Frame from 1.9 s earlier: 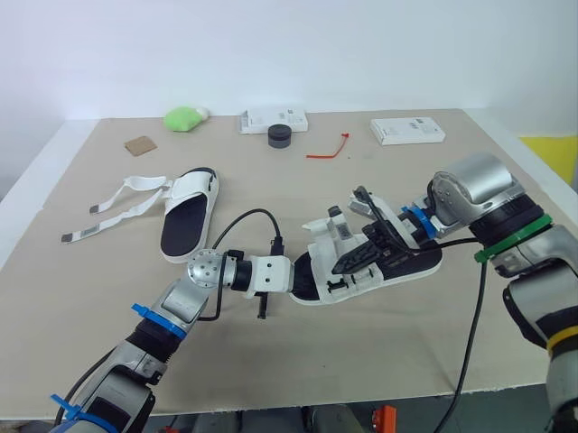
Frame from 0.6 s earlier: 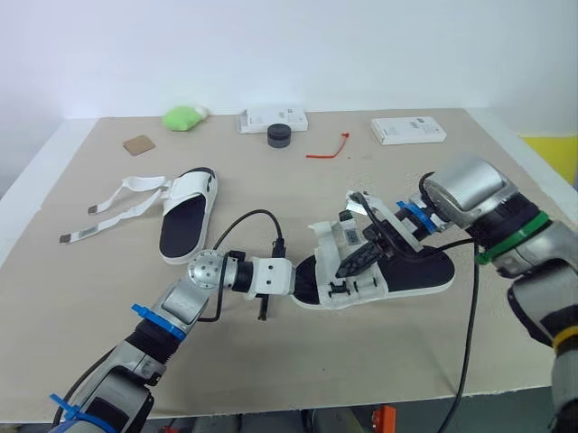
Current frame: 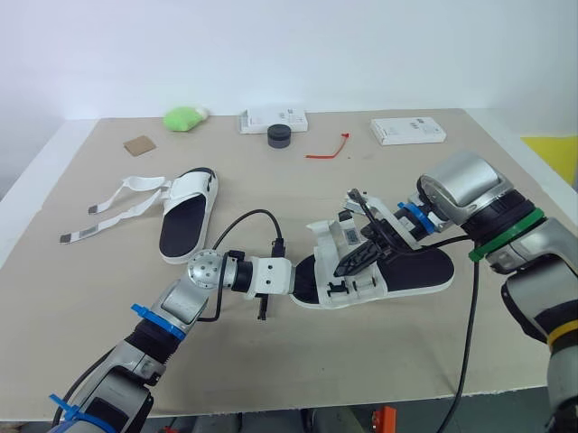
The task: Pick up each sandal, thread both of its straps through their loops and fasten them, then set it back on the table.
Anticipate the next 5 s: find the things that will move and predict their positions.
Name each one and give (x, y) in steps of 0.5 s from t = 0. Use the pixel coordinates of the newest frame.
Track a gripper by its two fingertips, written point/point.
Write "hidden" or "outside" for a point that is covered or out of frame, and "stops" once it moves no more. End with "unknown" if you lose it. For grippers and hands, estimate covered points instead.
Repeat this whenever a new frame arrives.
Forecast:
right gripper: (333, 273)/(336, 276) (336, 296)/(339, 299) (335, 283)/(337, 285) (334, 270)/(336, 272) (333, 270)/(335, 273) (331, 276)/(334, 278) (331, 284)/(333, 287) (341, 282)/(343, 291) (359, 268)/(360, 291) (349, 284)/(345, 309) (343, 289)/(336, 314)

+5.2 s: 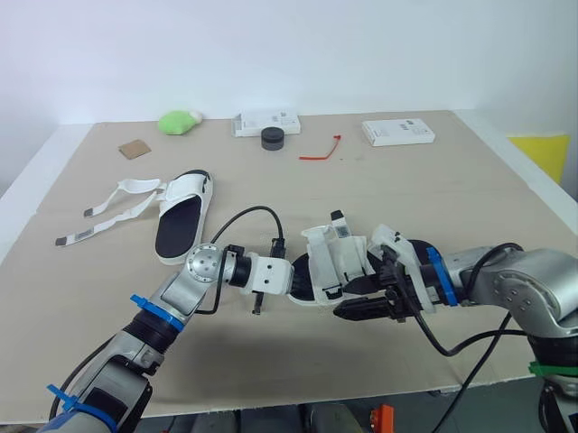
white and black strap sandal: (359, 264) (357, 263) (349, 262) (351, 266) (365, 278) (366, 279) (364, 277) (355, 261) stops
right gripper: (341, 289)/(333, 312) (340, 289)/(331, 311) (332, 287)/(323, 301) (327, 293)/(321, 298) (335, 313)/(330, 323) (341, 320)/(334, 343) (336, 309)/(325, 330) (343, 292)/(330, 312) (339, 289)/(328, 304) (331, 293)/(325, 300) (331, 301)/(326, 308)

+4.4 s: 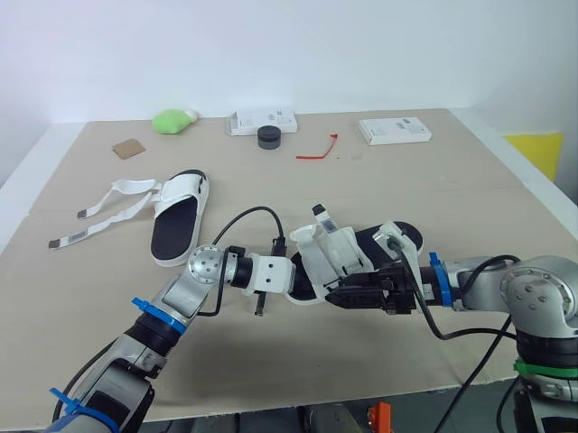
white and black strap sandal: (350, 258) (353, 260) (356, 262) (358, 263) (359, 263) (358, 263) (358, 262) (361, 262) (361, 262) (361, 262) (387, 247)
left gripper: (324, 283)/(324, 289) (325, 283)/(325, 289) (326, 283)/(326, 289) (327, 283)/(327, 289) (328, 283)/(328, 289) (328, 283)/(328, 288) (328, 283)/(328, 288) (324, 283)/(324, 288) (289, 275)/(289, 279) (255, 266)/(255, 269) (243, 256)/(243, 259)
right gripper: (331, 291)/(325, 299) (331, 299)/(326, 306) (331, 307)/(326, 314) (325, 291)/(322, 296) (314, 240)/(313, 244) (311, 235)/(310, 241) (328, 225)/(314, 216) (356, 207)/(352, 212) (364, 234)/(358, 253) (372, 260)/(365, 293) (373, 244)/(366, 255)

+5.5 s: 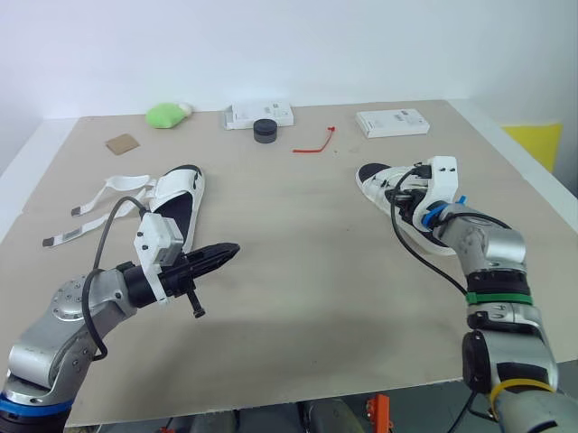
white and black strap sandal: (166, 213) (165, 214) (163, 215) (167, 212) (169, 211) (171, 210) (175, 208) (180, 207) (216, 222) (273, 248) (279, 263)
left gripper: (239, 245)/(240, 248) (229, 232)/(230, 235) (219, 218)/(220, 221) (195, 219)/(219, 226) (173, 207)/(214, 216) (176, 202)/(217, 216) (177, 193)/(220, 203) (182, 187)/(216, 193) (220, 211)/(236, 221) (275, 253)/(278, 269) (282, 272)/(282, 290)
right gripper: (397, 187)/(387, 194) (395, 203)/(382, 216) (393, 219)/(377, 238) (353, 224)/(340, 248) (329, 220)/(317, 246) (329, 206)/(312, 231) (333, 207)/(316, 231) (338, 208)/(320, 231) (355, 214)/(338, 237) (378, 223)/(365, 247) (378, 239)/(366, 267)

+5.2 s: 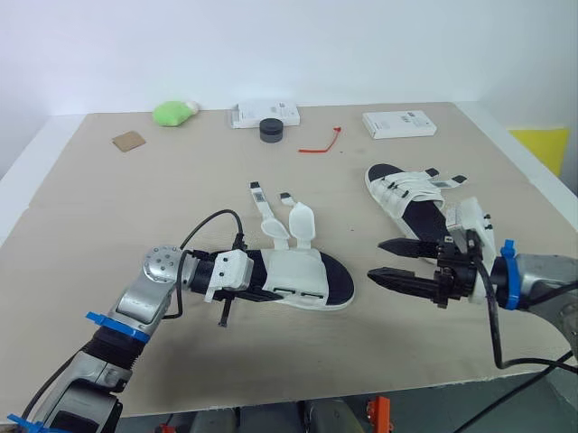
white and black strap sandal: (418, 207) (418, 207) (418, 207) (418, 207) (418, 207) (415, 208) (410, 210) (407, 212) (406, 213) (401, 212) (396, 211)
white and black strap sandal: (281, 268) (281, 264) (281, 261) (281, 261) (282, 262) (280, 264) (278, 265) (277, 266) (276, 266) (273, 267) (269, 267)
left gripper: (284, 279)/(284, 297) (287, 274)/(289, 292) (290, 270)/(293, 288) (291, 270)/(293, 287) (290, 271)/(293, 289) (289, 272)/(291, 290) (287, 272)/(290, 290) (281, 267)/(289, 298) (256, 241)/(268, 269) (246, 222)/(246, 237) (260, 216)/(244, 233)
right gripper: (377, 244)/(367, 274) (366, 261)/(363, 270) (351, 270)/(350, 273) (337, 268)/(337, 272) (323, 266)/(323, 270) (314, 268)/(315, 273) (308, 272)/(309, 277) (307, 272)/(307, 277) (306, 272)/(307, 277) (303, 272)/(304, 277) (299, 272)/(300, 277)

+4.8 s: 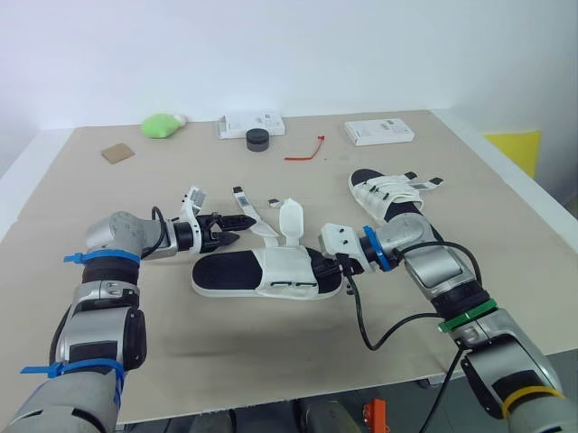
white and black strap sandal: (269, 267) (269, 267) (269, 267) (268, 268) (267, 269) (267, 270) (265, 275) (265, 275) (262, 277) stops
left gripper: (256, 221)/(240, 237) (268, 207)/(250, 226) (266, 205)/(258, 211) (269, 196)/(264, 202) (280, 217)/(277, 222) (290, 273)/(292, 280) (269, 302)/(269, 308) (281, 292)/(263, 324) (250, 310)/(244, 334) (227, 323)/(231, 341) (236, 318)/(245, 334)

